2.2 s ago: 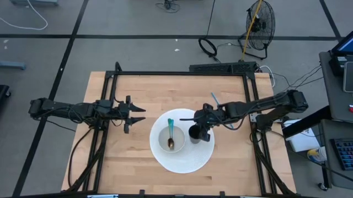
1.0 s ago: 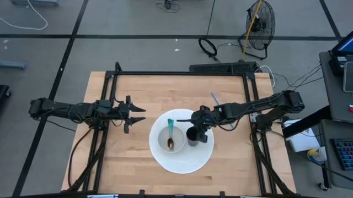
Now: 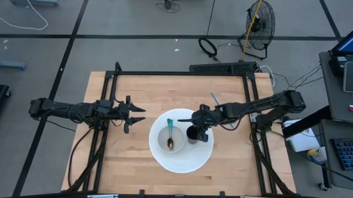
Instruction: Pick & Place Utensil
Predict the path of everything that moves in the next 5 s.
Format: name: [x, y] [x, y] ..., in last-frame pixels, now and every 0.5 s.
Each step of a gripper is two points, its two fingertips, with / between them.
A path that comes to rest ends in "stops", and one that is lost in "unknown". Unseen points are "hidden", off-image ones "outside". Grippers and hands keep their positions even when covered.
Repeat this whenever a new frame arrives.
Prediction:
robot's right gripper: [193, 126]/[193, 126] [193, 125]/[193, 125] [193, 126]/[193, 126] [194, 125]/[194, 125] [193, 125]/[193, 125] [194, 126]/[194, 126] [194, 126]/[194, 126] [193, 130]/[193, 126] [191, 130]/[192, 124] [201, 115]/[202, 110] [209, 97]/[212, 93]

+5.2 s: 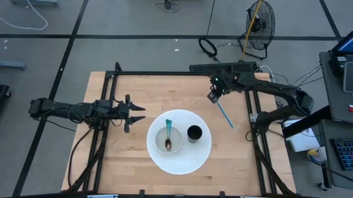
blue straw: [222, 110] [222, 110] [222, 110] [226, 108] [227, 108] [229, 109] [229, 107] [219, 101] [207, 100] [201, 104] [199, 113]
robot's right gripper: [212, 92]/[215, 89] [212, 93]/[215, 90] [213, 95]/[217, 92] [213, 98]/[216, 95] [215, 98]/[217, 97] [216, 98]/[216, 98] [215, 95]/[215, 95] [208, 87]/[208, 87] [199, 91]/[199, 91] [194, 97]/[194, 97] [203, 102]/[203, 102]

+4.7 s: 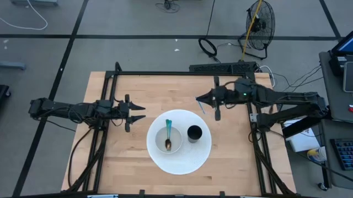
blue straw: [200, 106] [198, 118] [195, 130] [196, 130] [199, 128] [200, 128] [198, 128] [197, 128] [196, 127] [196, 124] [196, 123]
robot's right gripper: [196, 99]/[196, 99] [206, 112]/[206, 112] [199, 128]/[199, 128] [196, 127]/[196, 127] [206, 120]/[206, 120] [203, 123]/[203, 123] [198, 124]/[198, 124] [197, 124]/[197, 123] [198, 127]/[196, 121] [196, 125]/[195, 115] [195, 120]/[196, 109]

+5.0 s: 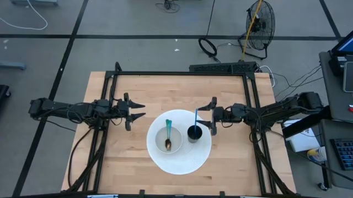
robot's left gripper: [145, 106]/[146, 113] [145, 106]/[146, 113] [143, 98]/[145, 104] [145, 100]/[146, 107] [144, 101]/[145, 108] [140, 104]/[141, 111] [140, 106]/[140, 113] [140, 110]/[139, 117] stops
robot's right gripper: [195, 120]/[196, 109] [200, 115]/[201, 105] [214, 114]/[216, 104] [217, 114]/[219, 104] [223, 113]/[225, 104] [224, 117]/[224, 108] [221, 119]/[222, 110] stops

